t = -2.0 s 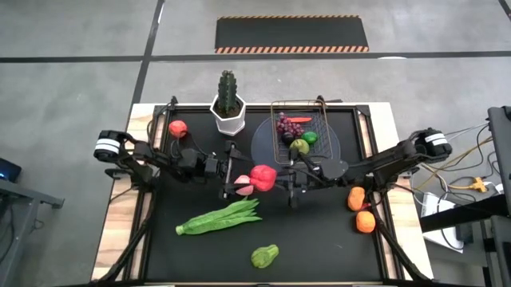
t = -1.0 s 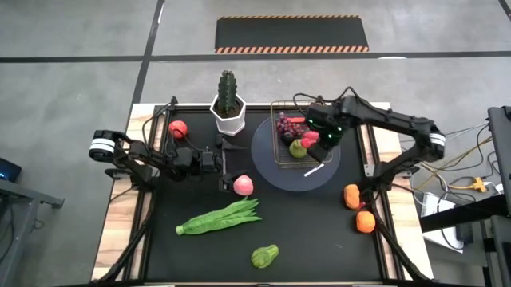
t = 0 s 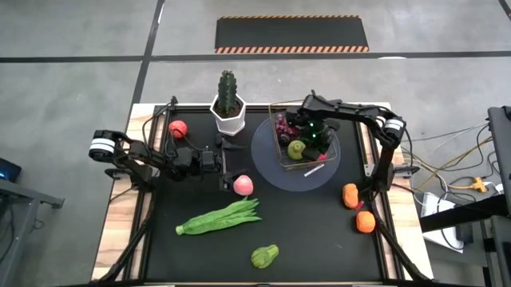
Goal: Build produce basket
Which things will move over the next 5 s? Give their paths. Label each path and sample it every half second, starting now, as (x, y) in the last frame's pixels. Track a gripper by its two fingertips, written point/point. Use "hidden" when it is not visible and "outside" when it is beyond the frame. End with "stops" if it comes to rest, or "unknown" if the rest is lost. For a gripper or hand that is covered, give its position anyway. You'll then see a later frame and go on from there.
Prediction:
pink peach: (244, 186) (244, 186) (244, 186) (244, 186) (244, 186) (244, 186) (244, 186) (245, 184) (251, 177) (251, 172) (250, 173)
left gripper: (246, 147)/(248, 170) (248, 154)/(249, 176) (249, 160)/(250, 182) (250, 169)/(248, 190) (252, 178)/(246, 199) (249, 179)/(244, 199) (239, 176)/(235, 196) (243, 176)/(240, 193) (250, 168)/(249, 187) (250, 162)/(248, 182) (248, 163)/(245, 183)
right gripper: (324, 149)/(311, 155) (325, 145)/(309, 149) (325, 140)/(307, 143) (323, 141)/(307, 150) (320, 141)/(307, 157) (324, 137)/(314, 152) (329, 137)/(322, 155) (323, 142)/(317, 161) (316, 141)/(311, 160) (304, 155)/(298, 175) (295, 166)/(290, 184)

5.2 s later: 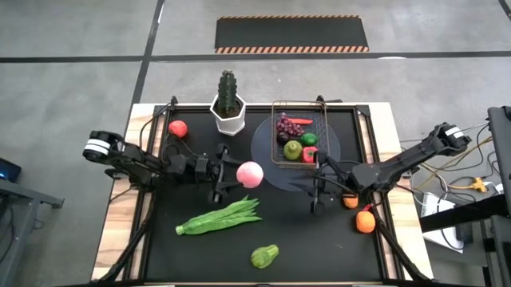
pink peach: (250, 175) (251, 172) (254, 171) (258, 171) (267, 165) (285, 148) (303, 132) hidden hidden hidden (308, 124)
left gripper: (248, 165)/(244, 184) (250, 162)/(246, 182) (253, 162)/(249, 182) (256, 162)/(252, 182) (257, 160)/(253, 182) (254, 157)/(252, 179) (251, 154)/(250, 177) (250, 153)/(250, 176) (249, 153)/(249, 176) (237, 149)/(240, 170) (221, 143)/(228, 163)
right gripper: (293, 166)/(289, 184) (285, 170)/(279, 190) (281, 170)/(274, 189) (278, 167)/(271, 186) (281, 159)/(274, 177) (294, 142)/(286, 158) (307, 125)/(298, 139) (312, 118)/(302, 131) (313, 118)/(302, 129) (308, 125)/(298, 139) (302, 133)/(292, 151)

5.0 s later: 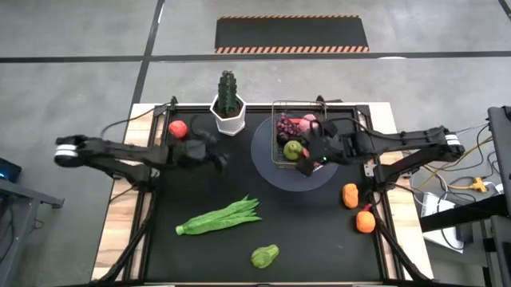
red apple: (178, 129) hidden (178, 129) (178, 131) (198, 142) (218, 156) (238, 173) (248, 175) (253, 175) (259, 171) (288, 136)
left gripper: (221, 143)/(228, 163) (194, 124)/(200, 145) (176, 122)/(185, 140) (176, 123)/(184, 139) (197, 133)/(200, 151) (218, 146)/(217, 166) (237, 163)/(235, 185) (246, 165)/(245, 187) (251, 165)/(250, 188) stops
right gripper: (302, 133)/(292, 151) (293, 139)/(285, 158) (293, 139)/(285, 158) (293, 139)/(285, 158) (285, 148)/(280, 167) (277, 156)/(274, 176) (264, 164)/(265, 184) (255, 165)/(256, 186) (256, 165)/(257, 184) (261, 161)/(260, 180) (290, 127)/(284, 144)

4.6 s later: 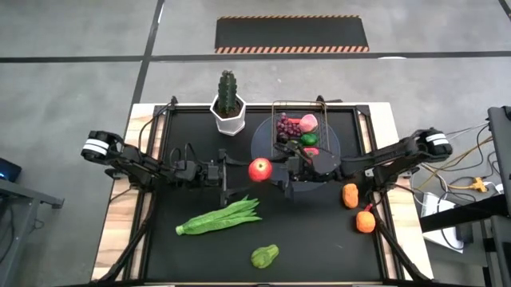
red apple: (260, 170) (295, 128) (291, 120) hidden hidden (297, 116) stops
left gripper: (250, 163)/(250, 188) (249, 163)/(250, 187) (249, 163)/(250, 187) (249, 163)/(250, 187) (249, 163)/(250, 186) (248, 162)/(251, 185) (249, 163)/(251, 185) (244, 185)/(239, 208) (203, 213)/(208, 234) (200, 216)/(204, 228) (199, 215)/(203, 225)
right gripper: (262, 160)/(261, 179) (297, 119)/(290, 136) (295, 113)/(286, 127) (298, 113)/(288, 125) (301, 112)/(290, 125) (302, 111)/(288, 126) (302, 120)/(291, 139) (292, 166)/(287, 187) stops

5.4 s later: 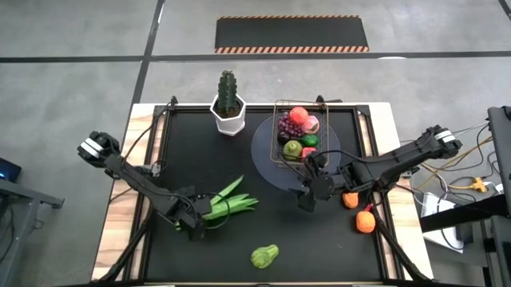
long green leafy vegetable: (217, 207) (227, 197) (238, 187) (254, 178) (270, 174) (275, 179) (280, 169) (282, 146) (283, 128) stops
left gripper: (199, 213)/(203, 222) (215, 203)/(218, 211) (232, 193)/(233, 200) (252, 185)/(252, 192) (267, 179)/(268, 186) (267, 179)/(268, 187) (260, 169)/(255, 195) (254, 166)/(254, 188) (248, 163)/(253, 183) stops
right gripper: (291, 169)/(286, 189) (285, 172)/(284, 194) (279, 176)/(283, 200) (273, 175)/(277, 200) (270, 174)/(272, 197) (270, 181)/(271, 189) (276, 174)/(275, 181) (281, 156)/(277, 161) (284, 141)/(278, 145) stops

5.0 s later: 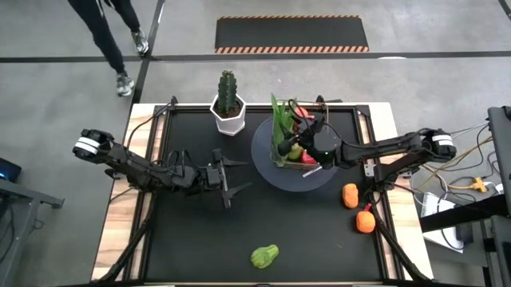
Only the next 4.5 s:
light green chayote: (264, 256) (264, 256) (264, 256) (264, 256) (264, 256) (264, 256) (264, 251) (263, 246) (278, 205) (296, 156)
right gripper: (286, 144)/(278, 148) (284, 154)/(279, 165) (282, 163)/(281, 182) (282, 192)/(286, 210) (270, 222)/(277, 241) (263, 246)/(270, 263) (261, 241)/(268, 259) (259, 237)/(266, 255) (276, 196)/(279, 215) (297, 147)/(296, 165)

